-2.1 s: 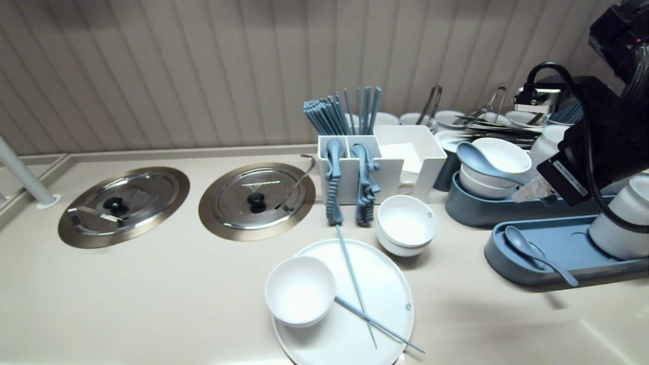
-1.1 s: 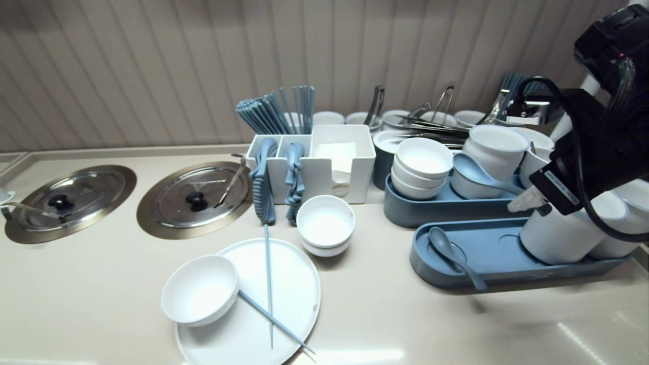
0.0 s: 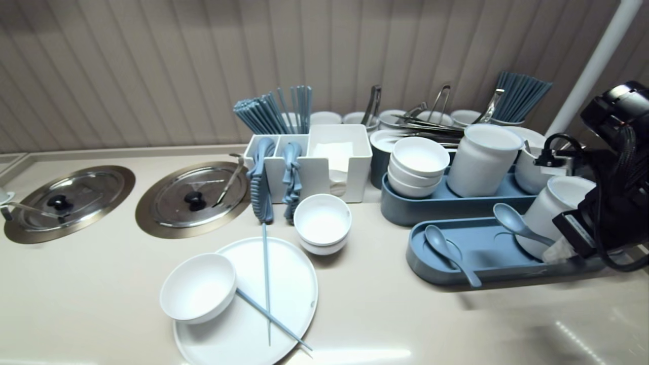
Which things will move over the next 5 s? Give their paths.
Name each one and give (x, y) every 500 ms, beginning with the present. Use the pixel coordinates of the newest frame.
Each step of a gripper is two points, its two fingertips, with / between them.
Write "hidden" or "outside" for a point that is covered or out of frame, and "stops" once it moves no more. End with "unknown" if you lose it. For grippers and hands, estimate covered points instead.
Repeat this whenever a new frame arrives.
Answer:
blue soup spoon: (522, 227) (498, 244) (497, 252) (493, 259) (488, 261) (482, 255) stops
robot's right gripper: (551, 264)/(556, 262) (527, 279)/(532, 278) (523, 288)/(527, 286) (518, 293)/(522, 291) (509, 300)/(515, 298) (499, 303)/(530, 291) (493, 305)/(534, 288) (497, 280)/(534, 263) (516, 239)/(517, 239) (521, 214)/(522, 214) (518, 218)/(519, 218)

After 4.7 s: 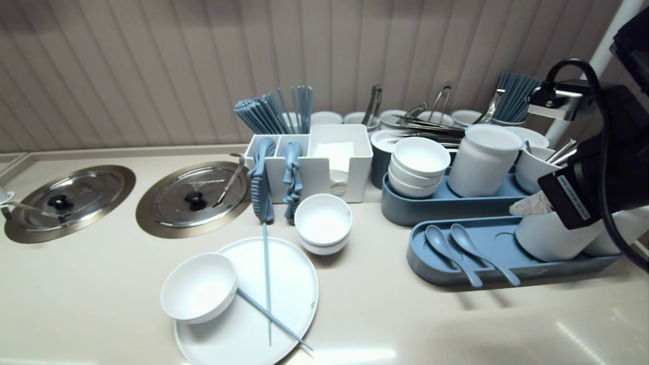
blue soup spoon: (479, 251) (480, 253) (516, 252) (568, 251) (603, 249) (609, 245) stops
small white bowl: (199, 289) (201, 291) (241, 295) (302, 294) (349, 293) (364, 290) stops
blue chopstick: (257, 307) (258, 310) (301, 314) (361, 315) (406, 314) (420, 311) stops
robot's right gripper: (520, 214)/(521, 214) (518, 219)/(519, 219) (514, 226)/(514, 225) (509, 232)/(509, 232) (488, 243)/(489, 243) (439, 262)/(439, 262) (412, 279)/(420, 275) (389, 293)/(427, 276) (374, 303)/(421, 282) (370, 311)/(421, 287) (372, 315)/(417, 292)

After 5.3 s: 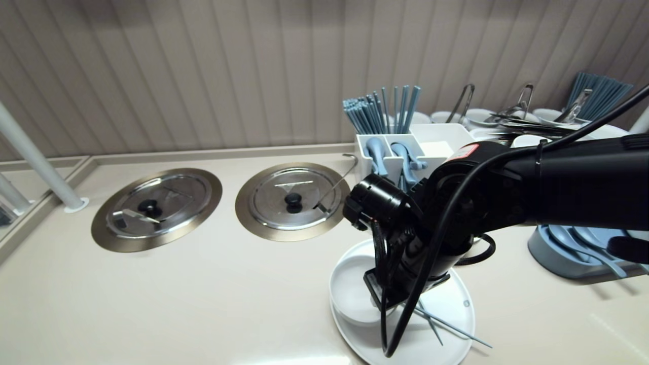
small white bowl: (364, 290) (364, 306) stops
robot's right gripper: (381, 311)/(409, 297) (397, 301)/(398, 300) (399, 293)/(400, 293) (407, 285)/(407, 284) (395, 293)/(416, 284) (377, 312)/(420, 291) (369, 330)/(417, 303) (367, 337)/(417, 308) (385, 329)/(400, 319) (389, 326)/(396, 321) (395, 304)/(397, 303)

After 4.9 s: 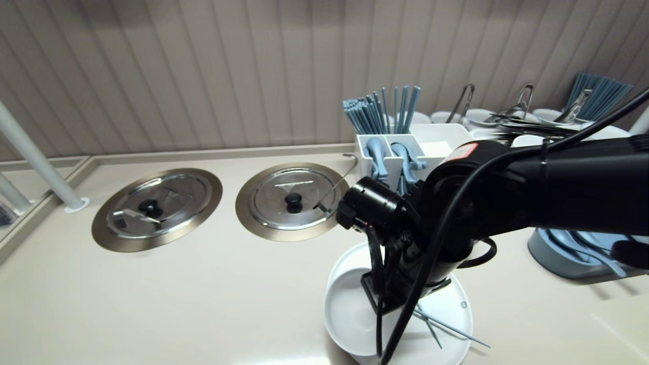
small white bowl: (365, 311) (372, 280) (416, 218) (449, 194) (457, 198) (454, 206) (455, 210) stops
robot's right gripper: (394, 309)/(396, 307) (400, 281)/(403, 280) (445, 225)/(447, 225) (475, 204)/(477, 204) (480, 207)/(482, 207) (476, 215)/(478, 215) (466, 215)/(488, 216) (464, 202)/(504, 205) (459, 199)/(506, 203) (461, 203)/(497, 204) (481, 201)/(482, 201)

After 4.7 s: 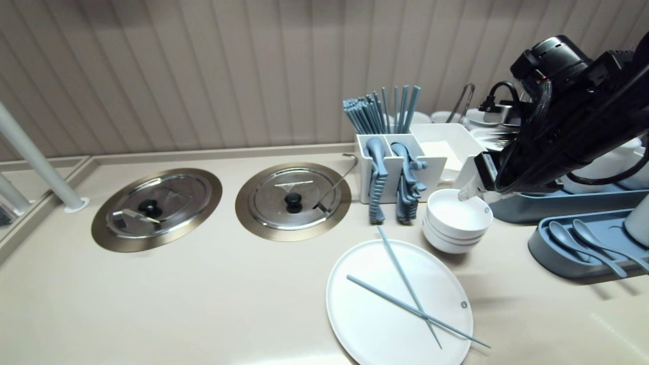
robot's right gripper: (469, 203)/(489, 203) (481, 201)/(482, 201) (483, 201)/(483, 201) (477, 216)/(477, 216) (471, 252)/(471, 252) (449, 292)/(449, 291) (412, 319)/(412, 318) (401, 330)/(402, 327) (392, 356)/(396, 314) outside/(396, 311) outside/(393, 304)

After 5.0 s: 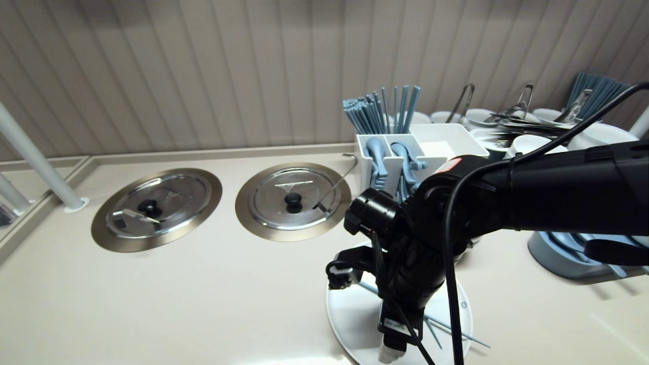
blue chopstick: (418, 312) (413, 310) (405, 323) (402, 334) (413, 334) (430, 329) (426, 301) (426, 239) (431, 160) (429, 103) (431, 79)
robot's right gripper: outside/(393, 304) (379, 363)/(389, 302) (378, 356)/(389, 297) (378, 353)/(390, 295) (382, 334)/(387, 311) (384, 322)/(384, 321) (379, 291)/(379, 290) (403, 206)/(403, 206) (431, 116)/(432, 116) (447, 69)/(447, 69) (454, 42)/(455, 42)

